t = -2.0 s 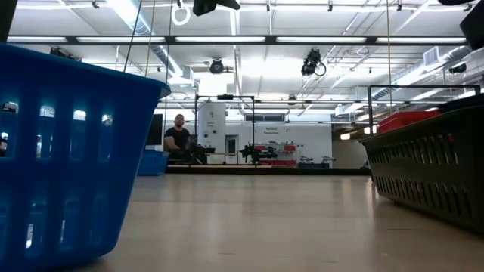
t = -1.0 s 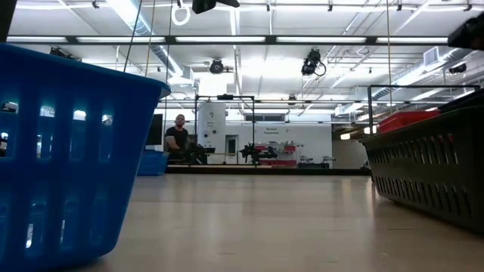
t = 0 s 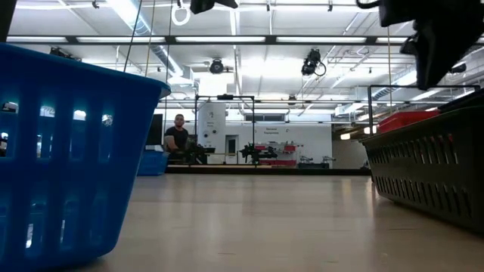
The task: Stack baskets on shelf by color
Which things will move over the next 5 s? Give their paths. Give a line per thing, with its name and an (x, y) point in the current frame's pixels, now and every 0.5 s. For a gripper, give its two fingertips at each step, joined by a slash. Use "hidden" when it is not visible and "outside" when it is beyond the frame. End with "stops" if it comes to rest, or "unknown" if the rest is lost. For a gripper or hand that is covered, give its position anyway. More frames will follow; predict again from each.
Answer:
blue plastic basket: (142, 162) (142, 162) (142, 162) (142, 162) (142, 162) (142, 162) (142, 162) (154, 152) (183, 125) (212, 98) (226, 123)
robot's left gripper: (236, 4)/outside (191, 32)/(191, 20) (161, 94)/(164, 86) (131, 136)/(130, 135) (131, 155)/(129, 155) (133, 141)/(132, 141) (137, 150)/(136, 153) (133, 158)/(133, 158) (189, 105)/(189, 105) (214, 78)/(214, 78) (222, 108)/(223, 106)
robot's right gripper: (431, 88)/(423, 91) (343, 50)/(344, 63) (319, 56)/(329, 69) (298, 50)/(307, 62) (297, 55)/(307, 66) (296, 53)/(306, 65) (295, 52)/(305, 64) (295, 52)/(305, 64) (294, 57)/(304, 68) (290, 62)/(299, 73) (287, 96)/(298, 107)

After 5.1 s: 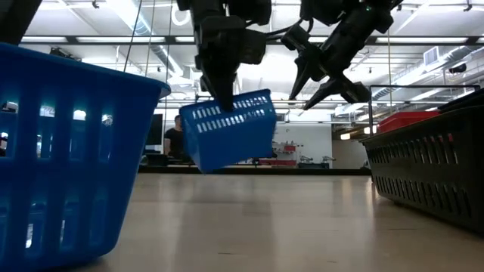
blue plastic basket: (228, 131) (252, 157) (252, 165) (251, 164) (245, 159) (308, 93) (372, 27) (429, 1) (482, 3) hidden hidden
robot's left gripper: (227, 111)/(228, 109) (223, 112)/(227, 103) (216, 54)/(220, 41) (204, 4)/outside outside outside outside outside outside stops
robot's right gripper: (290, 98)/(302, 108) (295, 99)/(307, 109) (326, 115)/(342, 124) (301, 142)/(319, 151) (286, 164)/(300, 172) (281, 150)/(281, 150) (352, 49)/(352, 49) outside outside outside outside

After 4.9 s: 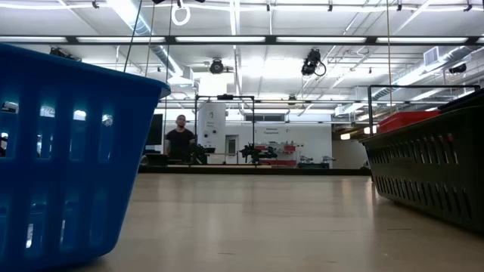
black plastic basket: (442, 168) (442, 168) (442, 168) (442, 168) (442, 168) (440, 157) (425, 104) (411, 51) (410, 13) (454, 39) (470, 98)
robot's left gripper: outside outside (197, 1)/outside (144, 12)/outside outside outside outside outside (190, 2)/outside outside outside
robot's right gripper: outside outside outside (419, 15)/(420, 33) (382, 98)/(370, 109) (372, 124)/(360, 136) (384, 181)/(375, 186) (344, 130)/(344, 130) (430, 33)/(431, 33) outside outside

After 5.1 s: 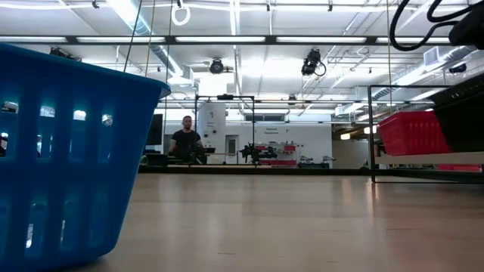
black plastic basket: (473, 110) (473, 113) (473, 116) (473, 119) (474, 120) stops
robot's left gripper: outside outside outside outside outside outside (141, 16)/(148, 2) outside outside outside outside
robot's right gripper: outside outside outside outside outside outside outside (456, 49)/(476, 56) (424, 21)/(434, 38) (431, 4)/(437, 26) (442, 1)/(446, 24)

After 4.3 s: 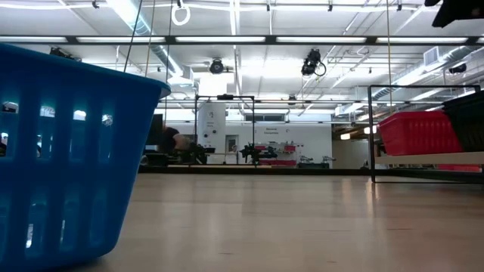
red plastic basket: hidden hidden hidden hidden hidden (58, 140) (137, 117) (217, 93) (237, 85) (262, 61) (330, 29)
robot's left gripper: outside outside outside outside outside (96, 146)/(96, 146) (184, 101)/(183, 101) (184, 85)/(183, 85) (191, 85)/(190, 85) (217, 55)/(211, 56) (226, 39)/(216, 38)
robot's right gripper: (428, 9)/(435, 29) (432, 4)/(438, 26) (433, 2)/(438, 25) (425, 4)/(433, 26) (412, 14)/(422, 32) (390, 27)/(405, 42) (351, 45)/(368, 58) (284, 65)/(300, 79) (270, 94)/(287, 106) (284, 93)/(285, 94) (351, 64)/(351, 64)

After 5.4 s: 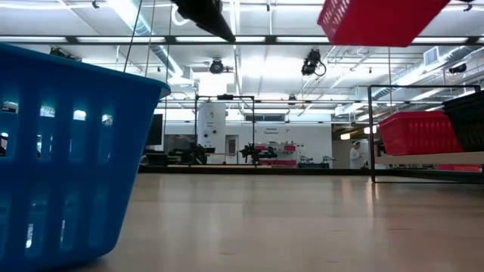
red plastic basket: (386, 8) (425, 45) (440, 70) (438, 84) (436, 98) (436, 112) (434, 117) (431, 123) (430, 125) (434, 116) (431, 120)
red plastic basket: (425, 133) (425, 133) (425, 133) (426, 133) (427, 133) (427, 133) (428, 133) (428, 133) (430, 131) (434, 122) (431, 126)
robot's left gripper: (233, 40)/(229, 36) (234, 36)/(233, 30) (223, 37)/(220, 30) (226, 32)/(226, 23) (235, 17)/(237, 5) (238, 13)/(241, 0) (238, 9)/outside stops
robot's right gripper: (412, 30)/(413, 30) (471, 60)/(474, 60) outside outside (473, 106)/(475, 107) (477, 111)/(482, 111) outside outside outside outside outside

